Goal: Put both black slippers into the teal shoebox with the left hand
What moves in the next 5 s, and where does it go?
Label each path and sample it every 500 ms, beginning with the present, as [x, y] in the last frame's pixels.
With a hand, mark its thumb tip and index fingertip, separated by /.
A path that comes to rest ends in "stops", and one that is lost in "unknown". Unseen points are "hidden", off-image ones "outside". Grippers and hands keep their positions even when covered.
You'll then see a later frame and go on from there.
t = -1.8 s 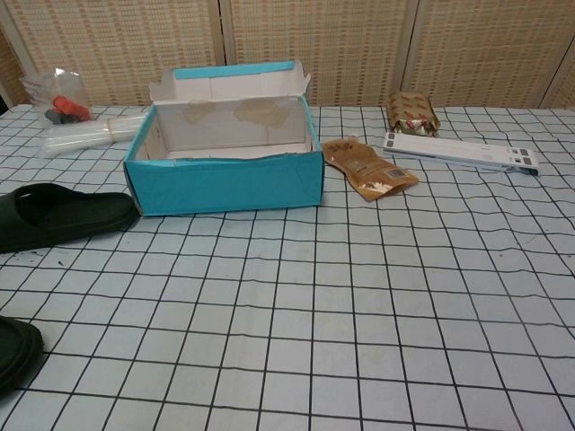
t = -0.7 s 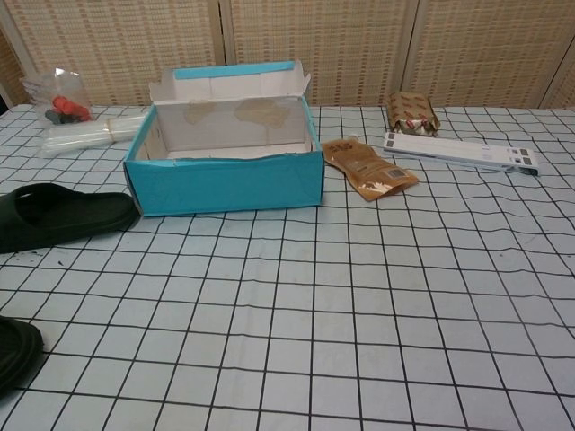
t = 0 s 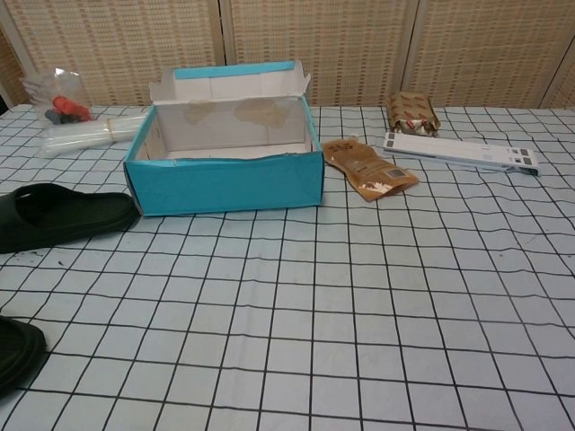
black slipper: [11, 357] [11, 329] [13, 221] [101, 106] [216, 72] [247, 84] [220, 117] [199, 146] [200, 159] [214, 158] [219, 157]
black slipper: [54, 218] [54, 218] [54, 218] [54, 218] [54, 218] [54, 218] [47, 218] [39, 218] stops
teal shoebox: [226, 146] [226, 146] [226, 146] [226, 146] [226, 146] [226, 146] [212, 146] [198, 147] [201, 149] [216, 150] [220, 149]
clear plastic bundle: [95, 134] [95, 134] [95, 134] [95, 134] [95, 134] [95, 134] [88, 135] [79, 137] [72, 139] stops
five-fingered robot hand: outside outside outside [65, 115]/[99, 68] [198, 74]/[214, 47] [232, 88]/[244, 63] [210, 123]/[224, 97] [193, 149]/[210, 128] [192, 160]/[215, 137] [210, 144]/[235, 105] [196, 120]/[220, 64]

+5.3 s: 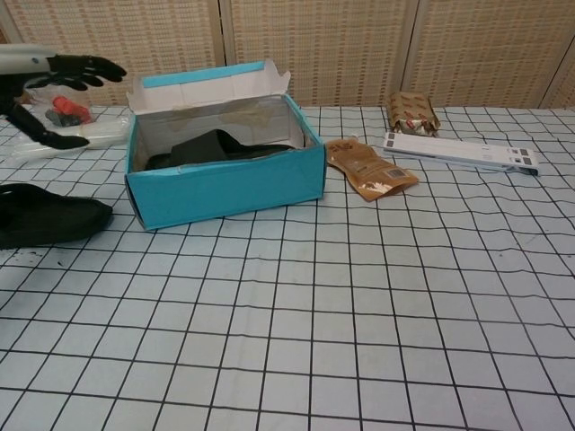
black slipper: [34, 217] [34, 217] [34, 217] [33, 216] [31, 214] [29, 203] [48, 153] [79, 79] [199, 108] [261, 140] [253, 118]
five-fingered robot hand: [89, 142]/[126, 74] [15, 153]/[0, 99] [19, 171]/[0, 144] [3, 205]/[22, 175] [0, 212]/[24, 184] [0, 203]/[18, 176] [13, 169]/[40, 127] [36, 121]/[79, 54] [155, 132]/[202, 84] [221, 142]/[265, 117] [226, 120]/[254, 97]

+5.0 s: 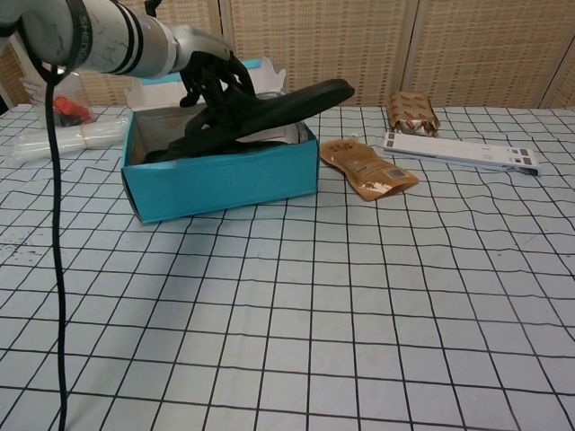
black slipper: [253, 118] [233, 115] [219, 125] [215, 138] [209, 148] [206, 154] [222, 154] [237, 151] [255, 149] [268, 146] [268, 146]
teal shoebox: [217, 145] [217, 145] [214, 145] [209, 145] [203, 147] [201, 147] [218, 146] [233, 146] [251, 146] [265, 144] [265, 144]
brown snack pouch: [366, 168] [366, 168] [366, 168] [366, 168] [366, 168] [366, 168] [366, 168] [367, 168] [373, 168] [383, 167] [383, 167]
five-fingered robot hand: [226, 120]/[254, 97] [207, 121]/[234, 94] [193, 137]/[217, 111] [186, 156]/[208, 135] [181, 164]/[206, 145] [183, 167]/[208, 151] [197, 167]/[222, 152] [202, 166]/[235, 151] [216, 160]/[250, 134] [230, 137]/[259, 87] [208, 111]/[237, 48]

